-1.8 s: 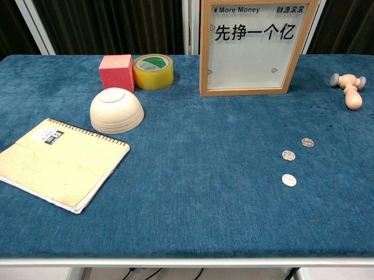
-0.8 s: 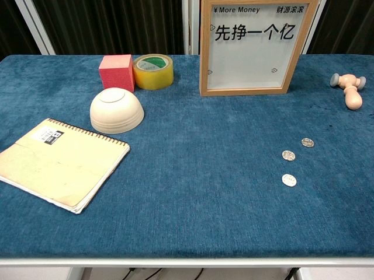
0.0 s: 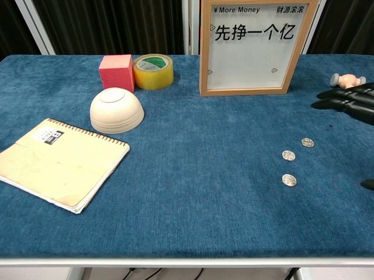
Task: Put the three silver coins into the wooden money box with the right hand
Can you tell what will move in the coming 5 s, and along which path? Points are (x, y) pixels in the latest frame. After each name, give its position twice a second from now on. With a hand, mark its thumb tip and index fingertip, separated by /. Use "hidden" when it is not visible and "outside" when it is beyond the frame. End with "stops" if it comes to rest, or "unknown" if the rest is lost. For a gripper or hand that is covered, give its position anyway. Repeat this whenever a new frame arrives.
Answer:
black and silver robot hand: (362, 184)/(313, 106) (333, 187)/(291, 131) (320, 189)/(289, 154) (318, 193)/(291, 166) (314, 197)/(288, 170) (311, 196)/(286, 173) (308, 194)/(286, 175) (305, 192)/(285, 177) (299, 189)/(283, 178) (293, 185)/(291, 182) (291, 181)/(286, 178)

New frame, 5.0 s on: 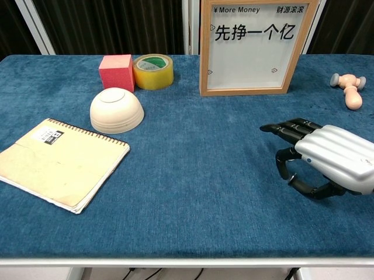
silver coin: (292, 179) (291, 177) (290, 176) (291, 171) (308, 77) hidden hidden hidden hidden hidden hidden
black and silver robot hand: (291, 181)/(286, 178) (292, 179)/(287, 176) (292, 176)/(288, 173) (294, 171)/(291, 168) (312, 79)/(308, 74) outside outside outside outside outside outside

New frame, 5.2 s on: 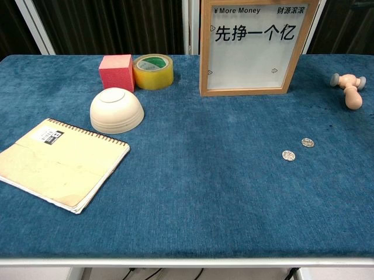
black and silver robot hand: outside outside outside (338, 151)/(306, 104) (307, 155)/(290, 139) (305, 162)/(290, 147) (302, 165)/(286, 150) (300, 164)/(285, 152) (296, 162)/(287, 154) (290, 158)/(283, 151) (288, 157)/(277, 147)

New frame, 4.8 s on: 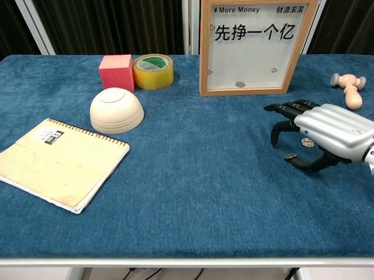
silver coin: (290, 156) (290, 155) (292, 149) (295, 139) hidden hidden hidden hidden hidden hidden hidden
black and silver robot hand: (288, 157)/(273, 144) (289, 157)/(283, 150) (293, 151)/(291, 148) (296, 142)/(293, 138) outside outside outside outside outside outside outside

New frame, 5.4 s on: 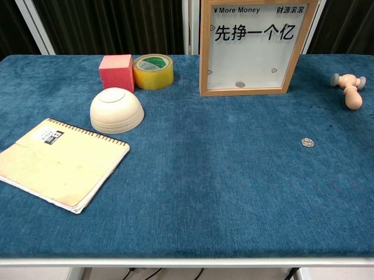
black and silver robot hand: outside outside outside outside outside outside (362, 120)/(333, 73) (336, 146)/(307, 107) (326, 153)/(306, 132) (323, 155)/(306, 137) (321, 155)/(305, 139)

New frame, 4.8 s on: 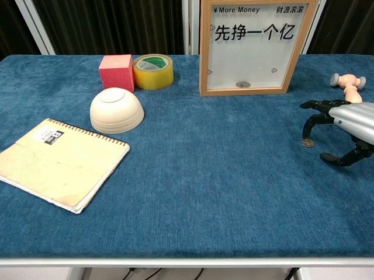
silver coin: (307, 142) (307, 142) (309, 142) (319, 150) (319, 150) (318, 146) (320, 139) hidden hidden hidden hidden
black and silver robot hand: (321, 155)/(305, 138) (321, 156)/(305, 140) (320, 154)/(306, 141) (319, 152)/(314, 148) (317, 151)/(312, 146) (317, 148)/(312, 142) (321, 142)/(318, 138) outside outside outside outside

